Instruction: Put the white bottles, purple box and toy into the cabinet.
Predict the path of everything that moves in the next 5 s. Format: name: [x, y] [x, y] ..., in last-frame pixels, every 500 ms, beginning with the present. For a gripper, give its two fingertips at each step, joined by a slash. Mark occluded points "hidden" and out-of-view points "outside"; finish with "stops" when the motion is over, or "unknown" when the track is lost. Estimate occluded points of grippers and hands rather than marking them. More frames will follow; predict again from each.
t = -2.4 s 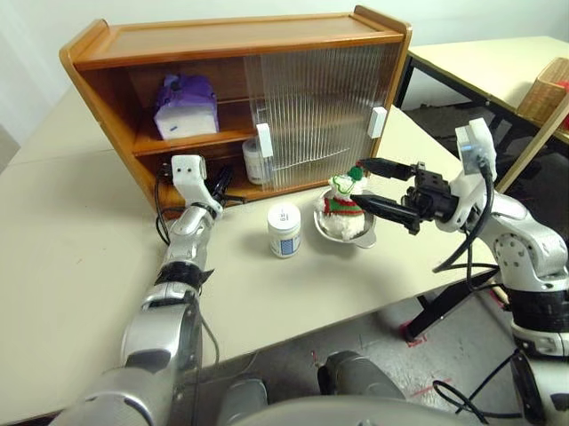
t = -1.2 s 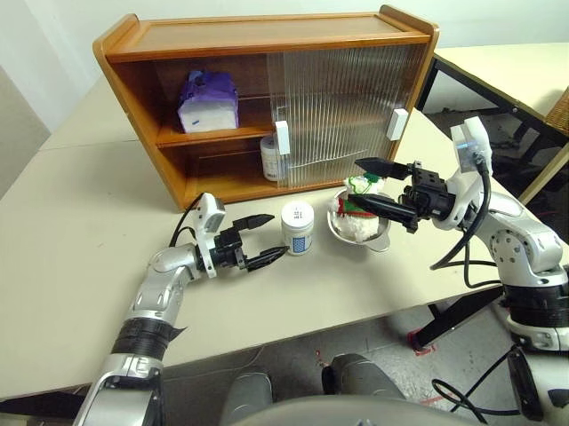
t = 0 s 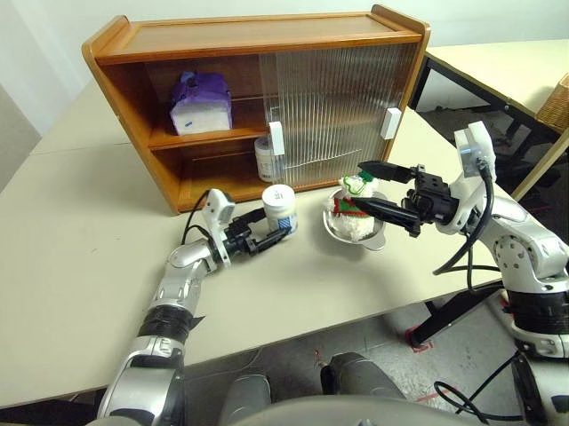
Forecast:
white bottle with blue label: [280, 210] [239, 178] [226, 171] [227, 167] [229, 162] [226, 163] [227, 163] [231, 163] stops
left gripper: [276, 207]/[292, 229] [233, 178]/[255, 190] [218, 173]/[243, 179] [217, 170]/[243, 174] [218, 165]/[245, 168] [211, 168]/[245, 172] [208, 173]/[243, 177] [262, 167]/[280, 170] [308, 156]/[313, 157] [300, 139]/[305, 140] [280, 136]/[286, 136]

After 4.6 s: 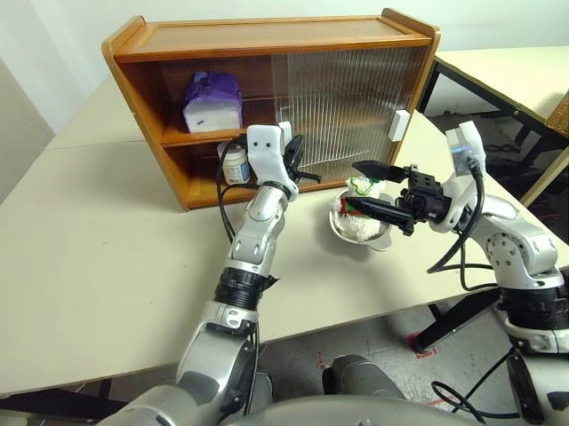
ribbed glass sliding door: [336, 118] [314, 119] [285, 121] [254, 122] [216, 126] [218, 126] [223, 126] [221, 125] [219, 125] stops
left gripper: [298, 136]/[303, 137] [275, 136]/[280, 137] [246, 139]/[252, 139] [214, 143]/[220, 143] [178, 146]/[184, 146] [188, 147]/[194, 147] [227, 158]/[240, 170] [237, 174]/[259, 200] [237, 180]/[256, 209] stops
right gripper: [352, 165]/[344, 199] [353, 165]/[346, 199] [352, 165]/[345, 199] [351, 165]/[345, 199] [349, 165]/[343, 199] [349, 166]/[343, 200] [349, 165]/[343, 199] [349, 164]/[343, 197] [380, 149]/[377, 169] [418, 130]/[418, 133] [416, 127]/[416, 130]

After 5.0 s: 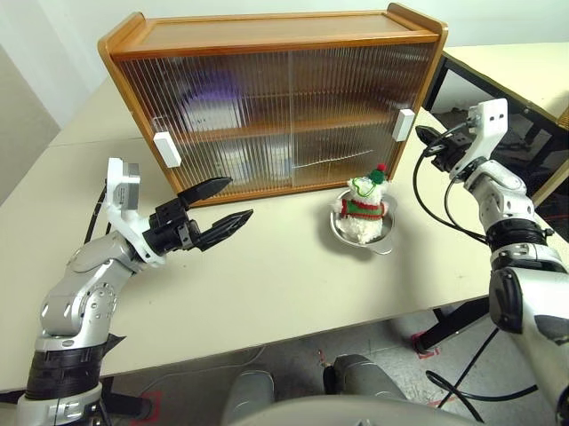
cracked ribbed glass sliding door: [352, 116] [349, 116] [318, 118] [288, 120] [263, 121] [244, 123] [238, 123] stops
right gripper: [416, 127]/[416, 130] [405, 130]/[405, 134] [374, 124]/[374, 129] [346, 121]/[345, 126] [324, 128]/[323, 134] [308, 133]/[307, 138] [314, 127]/[313, 131] [342, 129]/[338, 134] [368, 165]/[355, 173] [389, 195]/[369, 206] [377, 197]/[359, 207]

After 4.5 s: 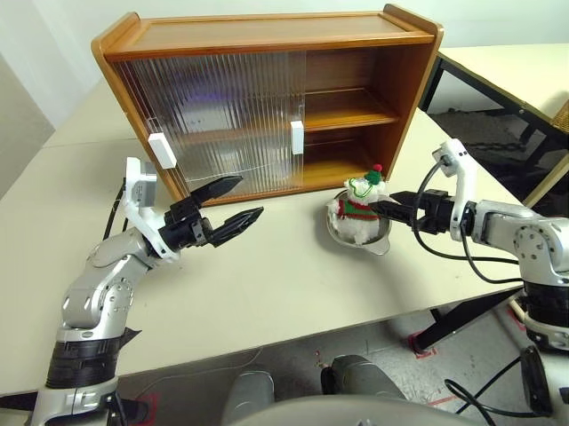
white plush toy with green hat: [358, 209] [359, 208] [360, 208] [359, 181] [358, 148] [360, 117] [359, 98] [357, 85] [351, 88] [344, 91] [344, 91]
right gripper: [389, 195]/[369, 206] [377, 197]/[359, 207] [364, 199]/[349, 208] [364, 172]/[352, 179] [365, 138]/[357, 144] [368, 107]/[359, 113] [367, 90]/[360, 95] [365, 78]/[358, 83] [366, 75]/[352, 83] [366, 73]/[345, 83] [379, 76]/[351, 87]

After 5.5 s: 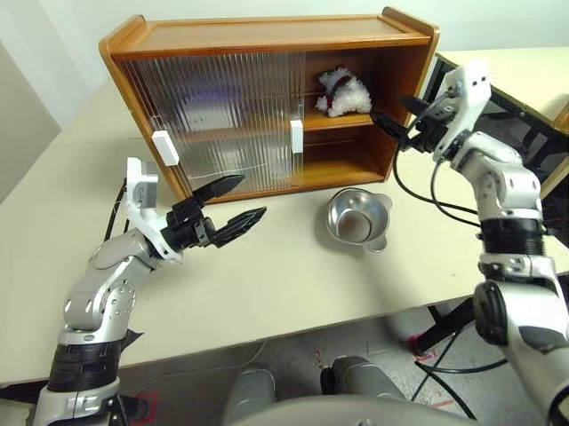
steel bowl with handles: [357, 217] [358, 217] [360, 218] [360, 218] [359, 218] [358, 217] [357, 212] [355, 205] [348, 183] [340, 158] [343, 156]
left gripper: [245, 177]/[267, 208] [245, 178]/[266, 209] [244, 180]/[265, 210] [242, 180]/[264, 210] [241, 180]/[263, 211] [241, 179]/[262, 211] [240, 179]/[261, 210] [238, 178]/[260, 209] [237, 178]/[260, 210] [237, 179]/[260, 211] [233, 179]/[255, 212]
right gripper: [400, 98]/[370, 114] [410, 134]/[397, 150] [404, 164]/[408, 185] [397, 193]/[396, 217] [392, 190]/[390, 214] [387, 185]/[385, 209] [384, 184]/[384, 198] [382, 179]/[382, 185] [377, 164]/[377, 169] [373, 149]/[373, 154] [373, 152]/[373, 156]

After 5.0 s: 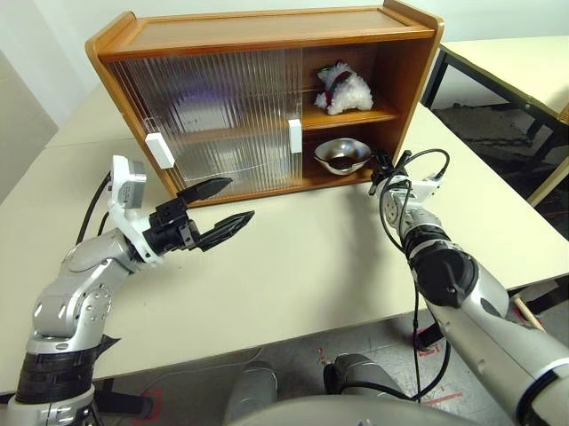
steel bowl with handles: [343, 156] [340, 159] [338, 159] [336, 159] [333, 159] [332, 158] [333, 154] [330, 153] stops
right gripper: [373, 152]/[373, 156] [370, 156]/[369, 161] [377, 135]/[367, 163] [364, 156]/[357, 177] [347, 184]/[345, 193] [338, 183]/[337, 186] [338, 170]/[336, 173] [335, 163]/[333, 167] [332, 156]/[330, 160] [265, 147]/[264, 150] [272, 149]/[271, 153]

